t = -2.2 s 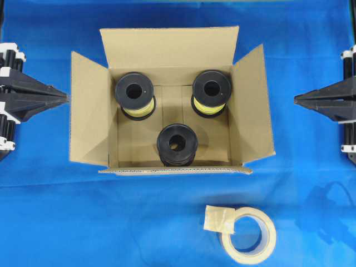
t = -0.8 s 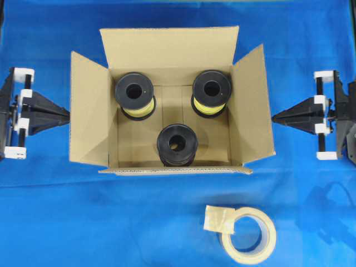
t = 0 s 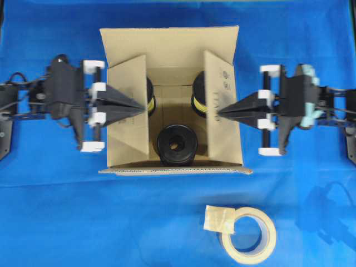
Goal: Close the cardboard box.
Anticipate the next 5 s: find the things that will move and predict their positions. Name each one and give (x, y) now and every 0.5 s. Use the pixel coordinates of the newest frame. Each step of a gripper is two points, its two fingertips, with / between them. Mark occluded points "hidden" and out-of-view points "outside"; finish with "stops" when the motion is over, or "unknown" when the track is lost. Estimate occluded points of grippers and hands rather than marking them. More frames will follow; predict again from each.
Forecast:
robot's left gripper: (144, 108)/(144, 111) (164, 111)/(164, 113) (167, 111)/(167, 113) (187, 75)/(187, 77) (194, 64)/(194, 66) (194, 64)/(195, 67) (194, 66)/(194, 68) stops
robot's right gripper: (221, 116)/(221, 111) (195, 117)/(196, 113) (194, 118)/(194, 114) (194, 118)/(194, 114) (194, 119)/(194, 115) (195, 119)/(196, 115) (223, 138)/(223, 133) (260, 212)/(257, 206) (246, 199)/(244, 194) (230, 135)/(229, 130) (223, 134)/(224, 130)

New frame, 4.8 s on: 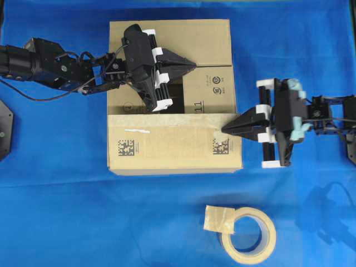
cardboard box: (172, 98) (172, 98) (172, 95) (172, 95) (172, 95) (172, 95) (172, 97) (174, 118) stops
robot's left gripper: (194, 68)/(194, 71) (194, 69)/(194, 71) (194, 60)/(194, 63) (184, 0)/(184, 3) outside (168, 5)/(168, 7) (170, 14)/(170, 16) (179, 74)/(179, 76) (167, 107)/(167, 109) (160, 108)/(161, 110) (161, 107)/(162, 110)
robot's right gripper: (225, 133)/(225, 128) (223, 134)/(223, 130) (223, 134)/(223, 130) (222, 134)/(222, 129) (222, 133)/(222, 129) (222, 133)/(222, 129) (221, 133)/(221, 129) (221, 133)/(221, 129) (221, 133)/(221, 128) (220, 119)/(221, 115) (221, 113)/(222, 108)

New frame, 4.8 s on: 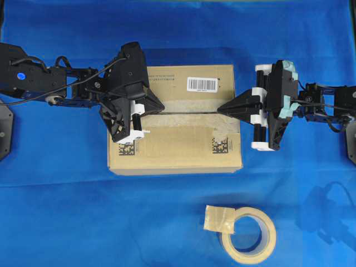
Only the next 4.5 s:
robot's left gripper: (160, 108)/(161, 110) (161, 107)/(161, 109) (135, 112)/(135, 115) (125, 117)/(125, 119) stops

